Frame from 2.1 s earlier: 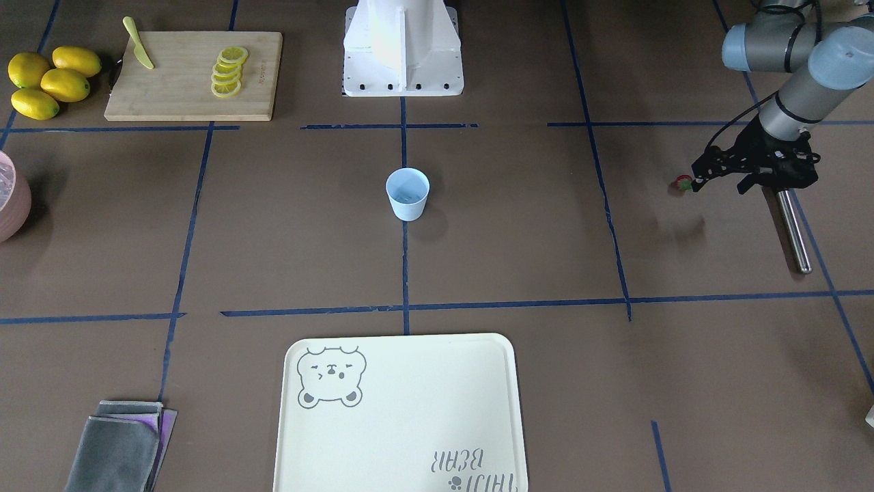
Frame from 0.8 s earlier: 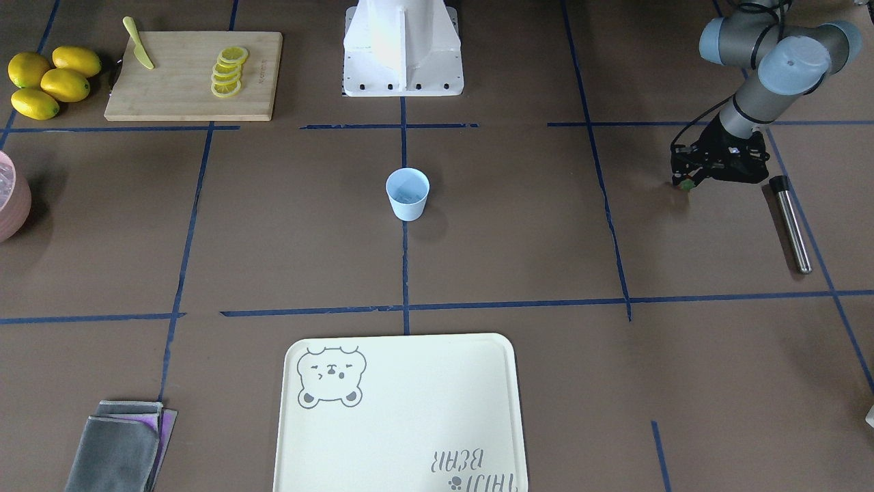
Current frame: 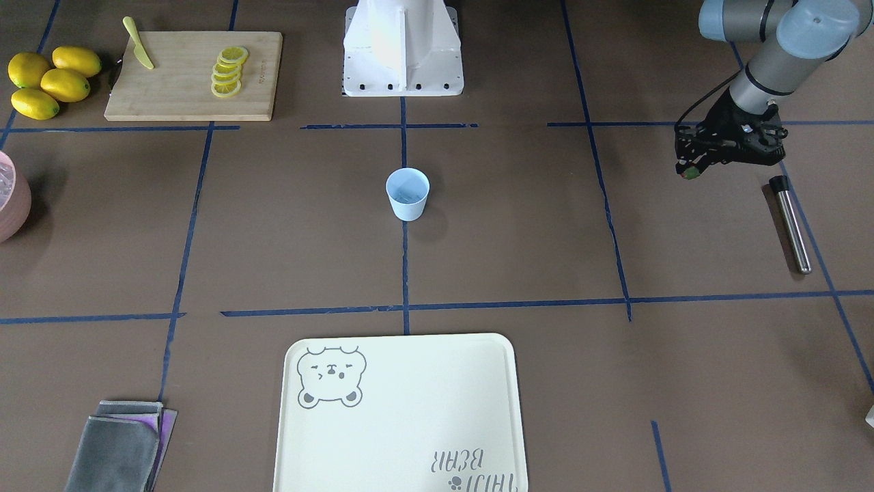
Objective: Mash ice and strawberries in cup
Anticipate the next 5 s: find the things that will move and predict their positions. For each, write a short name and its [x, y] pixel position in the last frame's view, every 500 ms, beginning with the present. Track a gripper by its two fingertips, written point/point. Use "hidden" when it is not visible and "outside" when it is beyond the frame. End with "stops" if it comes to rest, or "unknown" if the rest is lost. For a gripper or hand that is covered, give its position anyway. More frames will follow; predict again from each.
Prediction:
strawberry: [691, 169] [634, 157] [559, 152] [457, 163] [409, 182] [405, 192] stops
robot's left gripper: [694, 173]/[679, 172] [654, 157]/[636, 155] [561, 152]/[543, 152] [457, 167]/[440, 169] [418, 181]/[401, 182] [416, 179]/[397, 180] [434, 177]/[387, 180] [519, 193]/[468, 191] [684, 222]/[628, 214] [842, 214]/[785, 203] outside/[826, 205]

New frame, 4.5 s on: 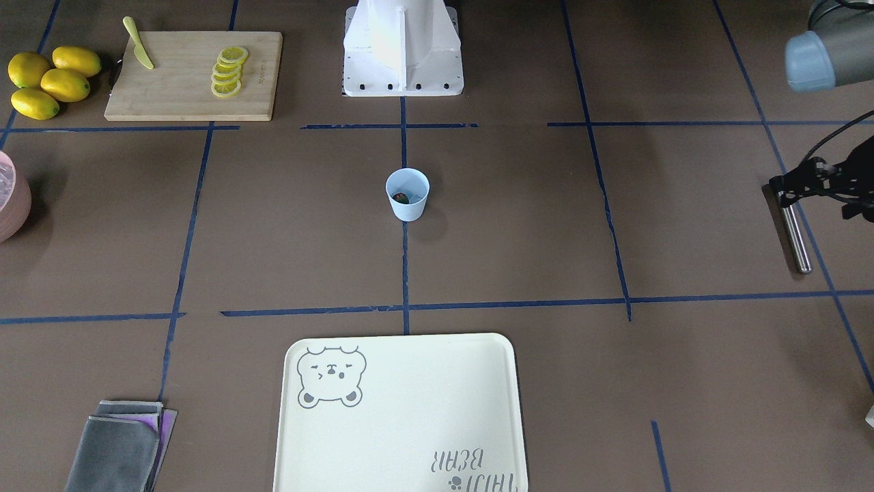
steel muddler with black tip: [792, 224] [792, 224] [792, 224] [792, 224] [792, 224] [792, 224] [791, 224] [781, 228] [744, 242] [706, 257] [639, 239]
robot's left gripper: [842, 214]/[785, 203] outside/[826, 206] [865, 239]/[819, 234] [815, 245]/[772, 240] [808, 245]/[772, 240] [807, 244]/[774, 240] [804, 244]/[778, 241] [800, 247]/[787, 245] [803, 287]/[788, 281] [755, 310]/[738, 299] [645, 265]/[630, 247]

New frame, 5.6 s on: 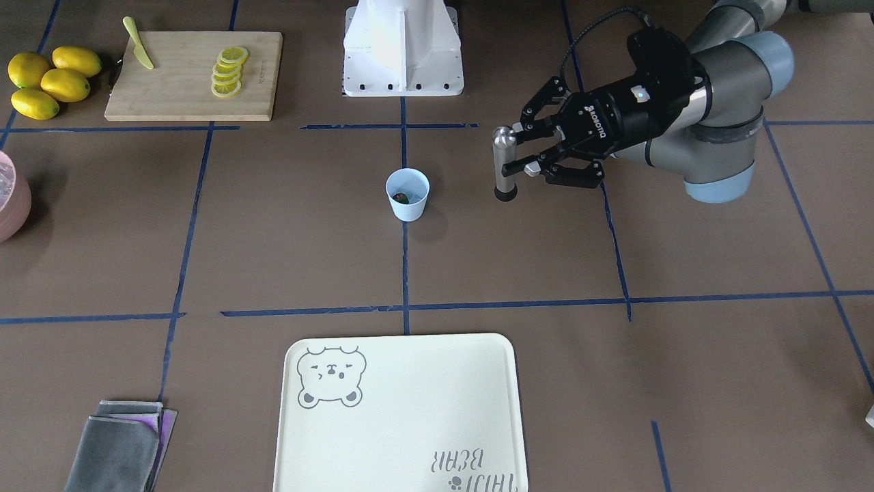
steel muddler with black tip: [505, 164] [467, 148] [429, 132] [406, 129] [402, 142] [402, 151] [403, 158] [397, 151] [390, 140] [424, 148] [491, 171]
robot's left gripper: [501, 170]/[493, 151] [445, 131]/[440, 114] [405, 113]/[400, 99] [401, 129]/[395, 116] [395, 138]/[389, 125] [397, 158]/[391, 145] [395, 158]/[389, 146] [392, 146]/[385, 133] [385, 138]/[377, 125] [384, 141]/[373, 128] [437, 161]/[425, 152]

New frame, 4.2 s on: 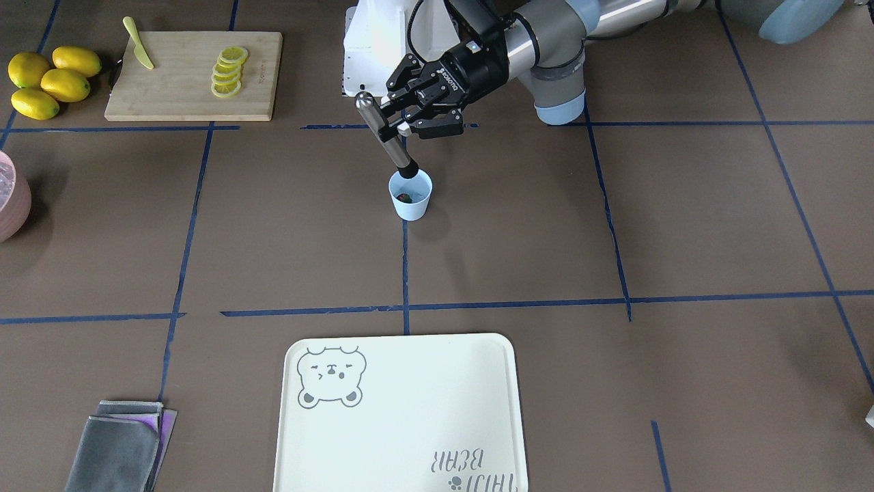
steel muddler with black tip: [386, 135] [454, 158] [521, 181] [596, 201] [704, 206] [789, 212] [795, 218] [801, 224] [796, 218] [787, 218] [784, 219]
robot's left gripper: [379, 137]/[369, 123] [402, 146]/[391, 135] [474, 183]/[461, 175] [603, 219]/[586, 212] [724, 232]/[704, 228] [806, 226]/[786, 225] [818, 226]/[802, 227] [817, 244]/[803, 245] [807, 238]/[793, 239] [804, 235]/[791, 235] [818, 233]/[776, 233]

